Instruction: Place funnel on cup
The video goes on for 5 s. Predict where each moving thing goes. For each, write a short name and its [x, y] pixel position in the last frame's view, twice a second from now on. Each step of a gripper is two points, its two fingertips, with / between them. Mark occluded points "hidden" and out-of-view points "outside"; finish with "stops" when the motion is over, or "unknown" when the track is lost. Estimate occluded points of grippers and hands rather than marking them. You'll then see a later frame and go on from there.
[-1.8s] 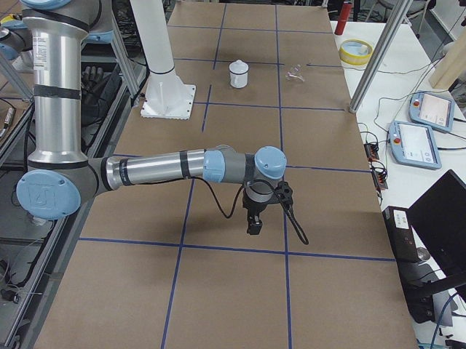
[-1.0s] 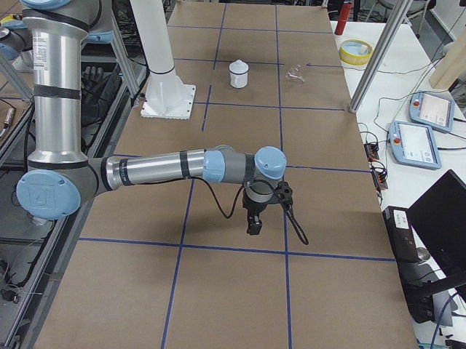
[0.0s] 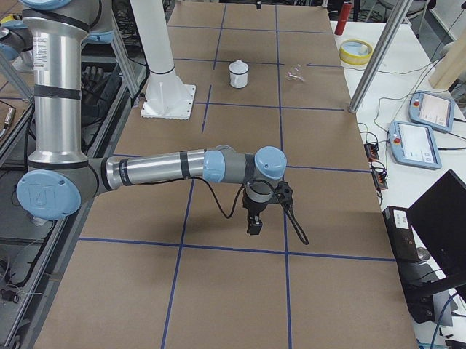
white lid with knob: [239, 66] [239, 66] [239, 66] [239, 66] [239, 66] [239, 66] [239, 66] [239, 65] [243, 58] [246, 51] [249, 47]
robot's left gripper: [256, 9]/[258, 13] [246, 26]/[248, 31] [242, 41]/[244, 50] [238, 54]/[239, 64] [238, 58]/[239, 67] [238, 61]/[239, 68] [238, 62]/[239, 69] [238, 63]/[239, 69] [239, 61]/[240, 64] [248, 43]/[248, 47] [249, 44]/[248, 47]

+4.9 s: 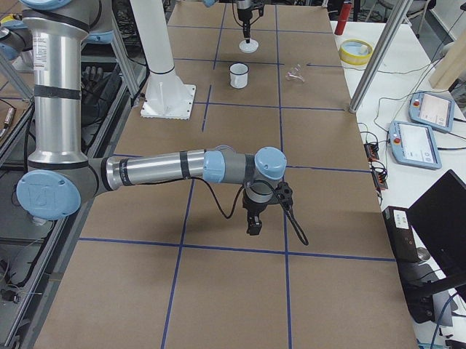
white lid with knob: [248, 46] [251, 54] [253, 61] [254, 64] stops
clear funnel: [294, 73] [294, 73] [294, 73] [294, 73] [294, 73] [294, 73] [294, 73] [294, 73] [294, 73] [294, 68] [294, 61]
robot's left gripper: [248, 42]/[248, 46] [252, 53]/[252, 57] [253, 58]/[253, 61] [254, 60]/[254, 63] [253, 57]/[253, 64] [257, 51]/[259, 59] [271, 49]/[278, 53] [284, 64]/[295, 64] [289, 70]/[300, 70] [295, 72]/[300, 72] [301, 65]/[302, 65]

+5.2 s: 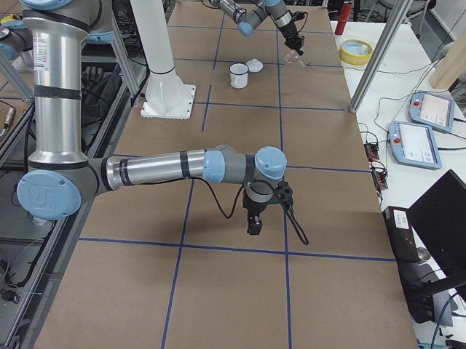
clear funnel: [293, 57] [271, 47] [249, 36] [239, 44] [237, 54] [238, 64] stops
robot's left gripper: [300, 57]/[301, 57] [283, 34]/[284, 34] [254, 38]/[254, 39] [238, 53]/[238, 53] [242, 59]/[242, 60] [242, 63]/[243, 66] [241, 58]/[244, 67] [253, 40]/[256, 48] [275, 9]/[276, 17] outside outside

